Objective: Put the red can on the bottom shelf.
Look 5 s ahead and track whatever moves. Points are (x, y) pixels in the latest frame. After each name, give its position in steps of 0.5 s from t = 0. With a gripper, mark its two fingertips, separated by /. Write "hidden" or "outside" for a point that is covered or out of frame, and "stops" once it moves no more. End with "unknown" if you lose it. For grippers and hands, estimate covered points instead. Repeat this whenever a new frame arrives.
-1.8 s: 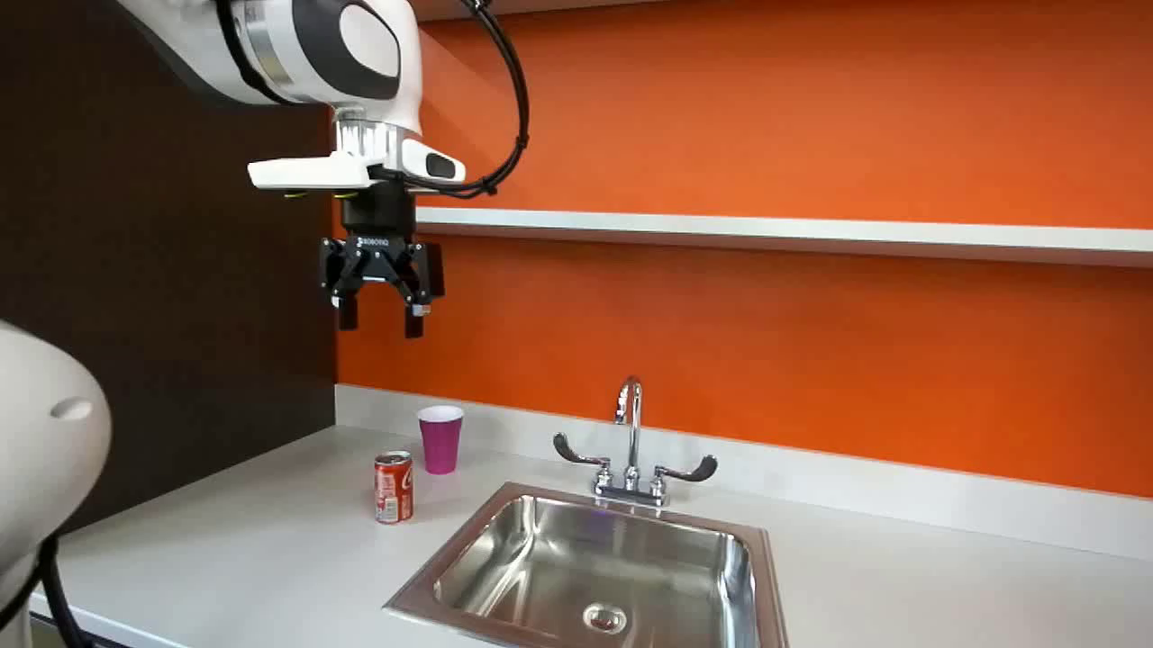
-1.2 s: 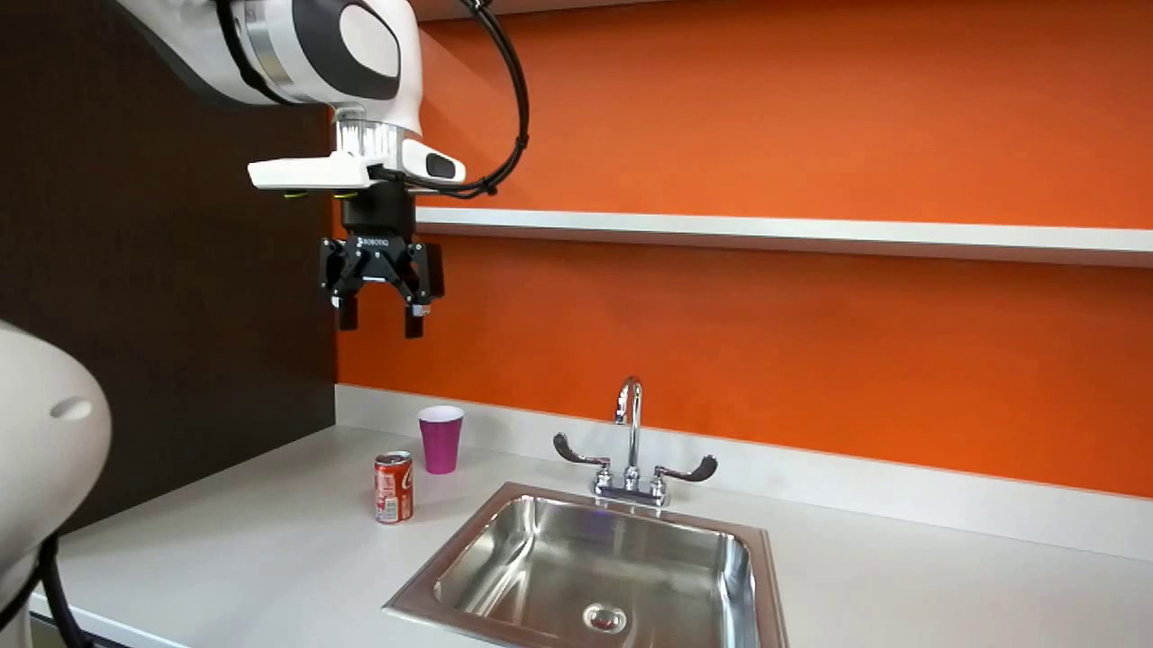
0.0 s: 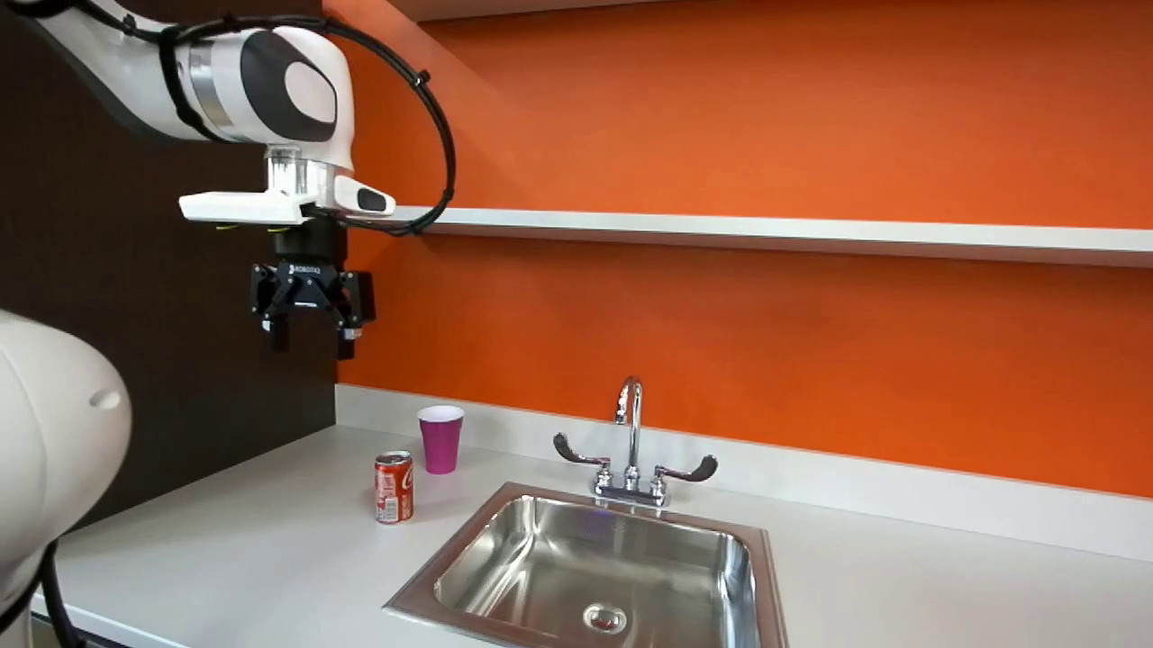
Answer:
gripper: (348, 358)/(284, 353) (336, 397)/(279, 390) (342, 440)/(290, 429) (352, 474)/(304, 463) (375, 488)/(327, 479) (385, 500)/(339, 491) (385, 504)/(339, 495) (390, 502)/(347, 490) (400, 495)/(363, 479) (414, 482)/(379, 467) (408, 478)/(373, 464)

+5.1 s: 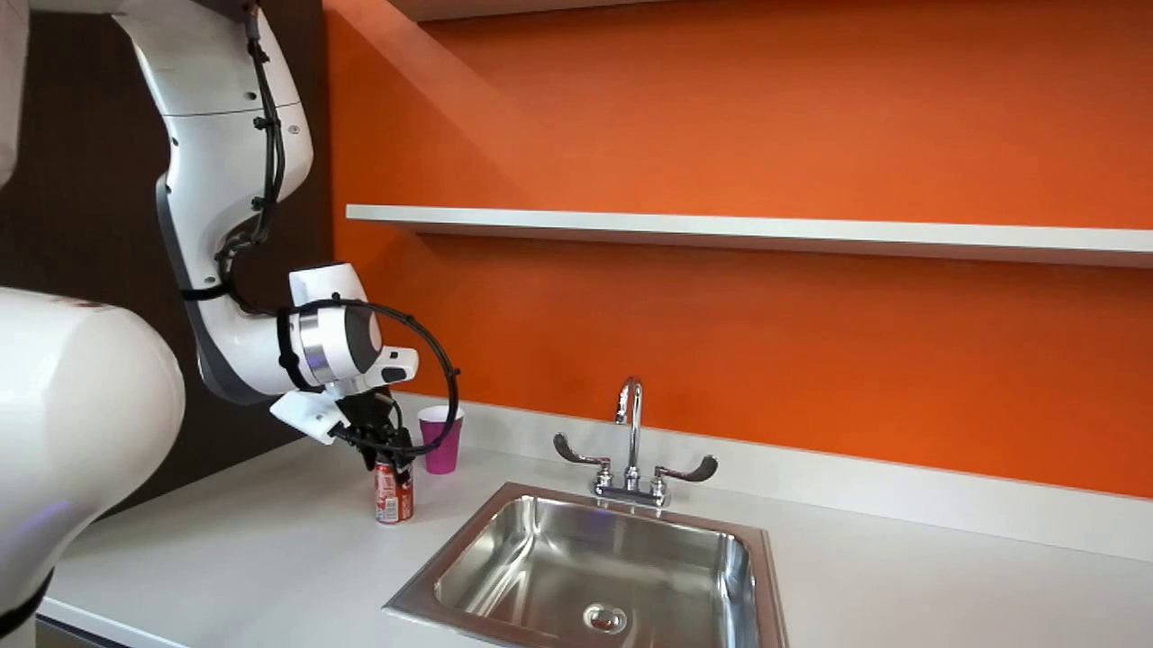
red can: (393, 488) (393, 486) (394, 476) (384, 445) (367, 396) (352, 337) (359, 263) (363, 190) (383, 145) (417, 132) (441, 148)
gripper: (404, 479)/(373, 467) (401, 480)/(377, 471) (403, 475)/(380, 466) (394, 439)/(370, 432) (377, 385)/(352, 381) (361, 324)/(337, 319) (369, 251)/(343, 249) (374, 174)/(347, 174) (387, 117)/(360, 118) (426, 115)/(401, 118) (450, 133)/(426, 135)

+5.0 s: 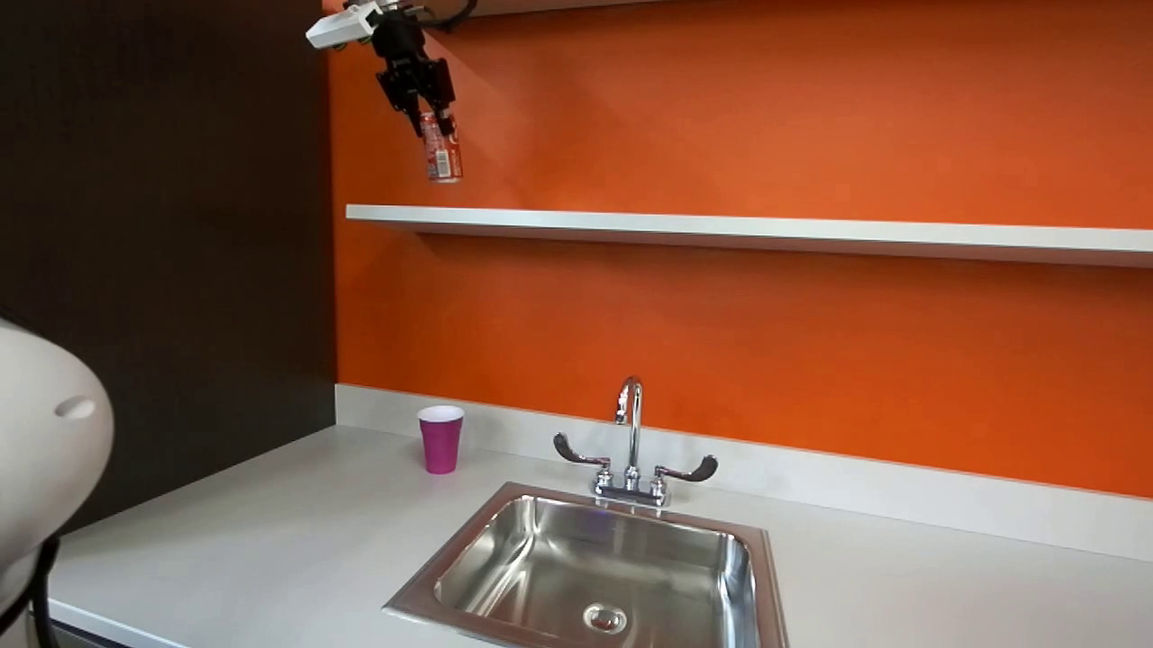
red can: (441, 148) (453, 163) (459, 170) (464, 177) stops
gripper: (450, 133)/(426, 135) (462, 150)/(440, 152) (469, 160)/(447, 162) (474, 166)/(452, 168) (479, 168)/(456, 170) (484, 157)/(452, 160) (480, 147)/(448, 150) (467, 138)/(433, 144) (436, 131)/(399, 139) (401, 162)/(358, 170) (399, 225)/(347, 234)

